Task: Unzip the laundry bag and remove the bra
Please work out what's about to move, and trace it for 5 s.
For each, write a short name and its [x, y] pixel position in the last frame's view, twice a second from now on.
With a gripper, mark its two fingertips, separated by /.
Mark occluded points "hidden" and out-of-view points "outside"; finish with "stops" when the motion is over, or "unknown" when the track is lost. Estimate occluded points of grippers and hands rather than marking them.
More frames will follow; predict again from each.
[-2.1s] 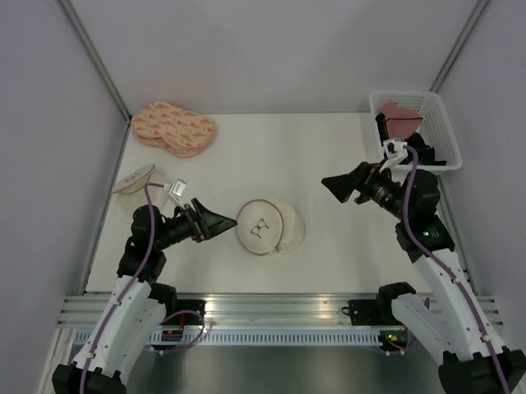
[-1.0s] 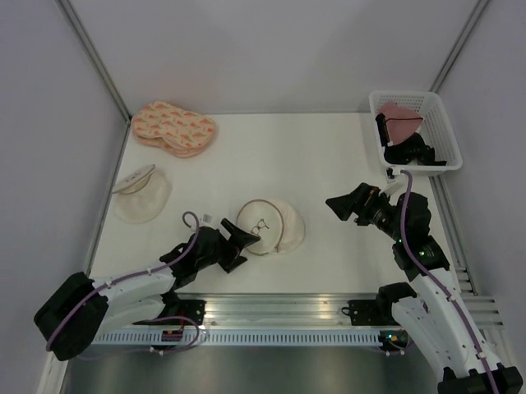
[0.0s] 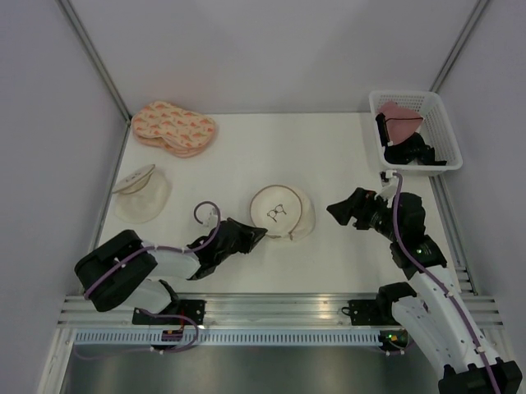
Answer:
round white mesh laundry bag: [283, 213] [295, 209] [295, 211] [294, 213] [291, 216] [291, 216] [289, 216] [284, 219] [283, 219] [291, 212] [295, 209]
robot's left gripper: [266, 230]/[266, 230] [283, 215]/[283, 215] [283, 215]/[283, 215] [281, 218]/[281, 218] [279, 220]/[279, 220] [278, 220]/[278, 220] [278, 220]/[278, 220] [271, 225]/[271, 225] [253, 222]/[253, 222] [278, 182]/[279, 180] [262, 206]/[273, 193]
robot's right gripper: [328, 207]/[346, 209] [315, 224]/[324, 223] [301, 234]/[308, 233] [316, 222]/[316, 222] [299, 234]/[311, 232] [299, 237]/[309, 235] [303, 231]/[303, 231] [310, 225]/[310, 225] [312, 225]/[312, 225] [309, 234]/[309, 234] [303, 237]/[303, 237]

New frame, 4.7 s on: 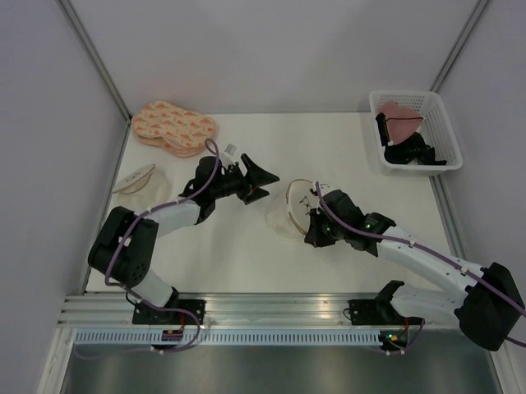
round white mesh laundry bag: [293, 209] [296, 209] [293, 211] [289, 213] [288, 216] [288, 209] [283, 205] [283, 221] [285, 225] [285, 221] [287, 209]
robot's left gripper: [269, 192]/[278, 179] [273, 214]/[287, 204] [275, 218]/[292, 210] [285, 214]/[285, 214] [275, 213]/[275, 213] [274, 214]/[274, 214] [267, 182]/[286, 180] [247, 223]/[267, 213] [271, 228]/[280, 222] [272, 215]/[272, 215] [277, 204]/[277, 204]
robot's right gripper: [306, 240]/[306, 240] [298, 235]/[298, 235] [291, 236]/[291, 236] [291, 240]/[291, 240] [307, 238]/[307, 238] [318, 217]/[318, 217] [307, 223]/[307, 223] [281, 242]/[281, 242] [279, 243]/[279, 243] [287, 247]/[287, 247] [312, 231]/[312, 231]

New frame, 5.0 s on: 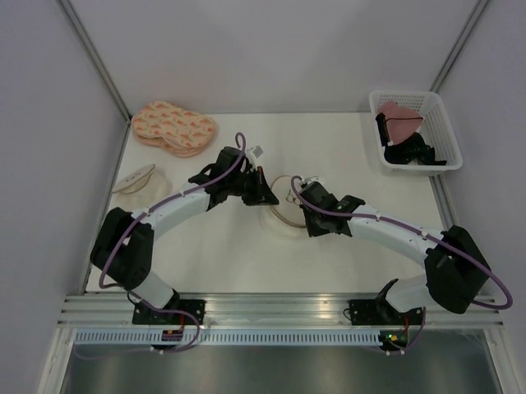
round white mesh laundry bag: [288, 208] [291, 203] [290, 208] [290, 212] [290, 210] [291, 200] [290, 198] [289, 203] [289, 205] [294, 207] [304, 209]
robot's left gripper: [277, 202]/[277, 202] [259, 188]/[280, 182] [273, 220]/[291, 213] [282, 218]/[282, 218] [277, 214]/[277, 214] [276, 199]/[276, 199] [267, 190]/[285, 186] [262, 224]/[280, 217] [278, 214]/[279, 213] [276, 217]/[285, 213] [263, 214]/[277, 207]
robot's right gripper: [313, 230]/[313, 230] [298, 229]/[298, 229] [282, 235]/[282, 235] [283, 236]/[283, 236] [306, 240]/[306, 240] [314, 218]/[314, 218] [300, 229]/[300, 229] [288, 231]/[288, 231] [292, 235]/[292, 235] [303, 232]/[303, 232] [337, 219]/[338, 219]

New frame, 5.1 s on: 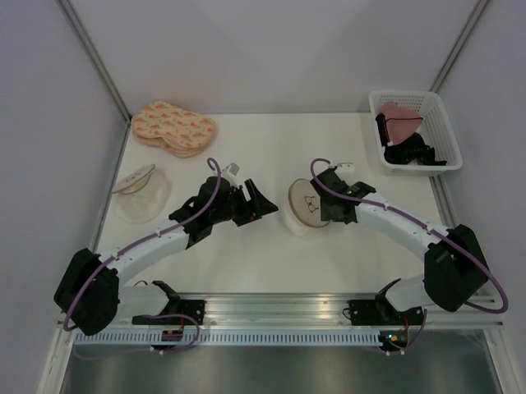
round white mesh laundry bag: [308, 209] [310, 209] [311, 209] [315, 212] [316, 217] [316, 220] [313, 224] [311, 227] [307, 228] [307, 226] [311, 224]
white bra: hidden hidden hidden hidden hidden [309, 220] [305, 222] [294, 226] [289, 231] stops
robot's left gripper: [262, 215]/[277, 208] [265, 210]/[281, 205] [286, 204]/[293, 203] [293, 211]/[293, 211] [296, 212]/[296, 212] [295, 214]/[295, 214] [281, 216]/[281, 216] [271, 225]/[271, 225] [265, 240]/[265, 240] [269, 237]/[269, 237] [271, 237]/[271, 237]
robot's right gripper: [332, 215]/[353, 215] [311, 210]/[339, 208] [302, 210]/[328, 208] [297, 207]/[322, 205] [292, 205]/[315, 204] [310, 203]/[324, 202] [340, 204]/[342, 204] [335, 199]/[356, 201] [292, 228]/[304, 226] [279, 237]/[290, 234] [274, 236]/[280, 234]

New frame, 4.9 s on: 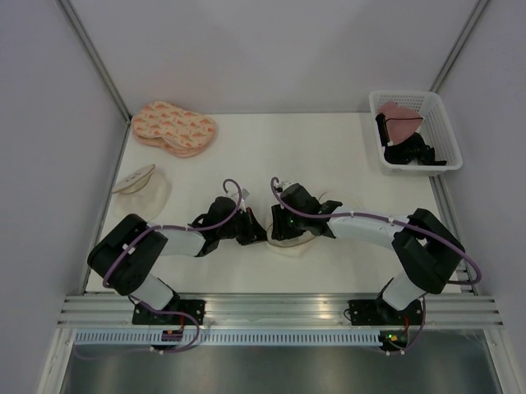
round white mesh laundry bag: [311, 224] [309, 231] [301, 250] [292, 255] [305, 231] [305, 226] [295, 215] [309, 218] stops
white bra: [291, 234] [290, 238] [287, 248] [280, 242] [293, 228] [290, 222] [282, 204] [296, 205] [302, 191] [323, 174] [321, 192]
robot's right gripper: [273, 236]/[281, 234] [283, 234]/[283, 234] [274, 237]/[274, 237] [274, 221]/[274, 221] [300, 196]/[300, 196] [288, 207]/[288, 207] [272, 170]/[272, 170] [281, 151]/[281, 151] [328, 117]/[328, 117] [338, 128]/[338, 128] [328, 202]/[334, 204]

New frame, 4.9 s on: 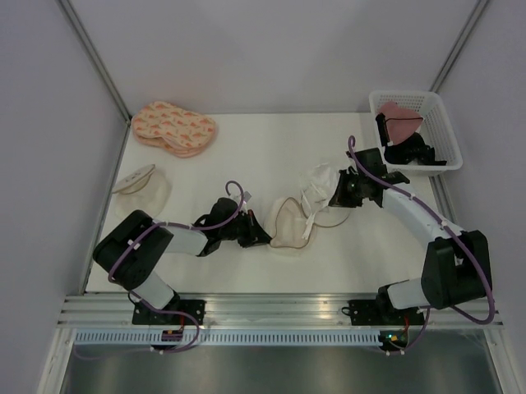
white bra: [321, 192] [324, 194] [320, 193] [317, 193] [332, 174] [387, 110] [420, 108] [410, 133] stops
robot's right gripper: [330, 203]/[330, 203] [327, 180]/[351, 187] [334, 176]/[356, 186] [336, 180]/[336, 180] [340, 162]/[340, 162] [399, 82]/[399, 82] [446, 77]/[446, 77] [403, 121]/[413, 131] [388, 95]/[411, 109] [340, 189]/[361, 197] [335, 211]/[351, 216]

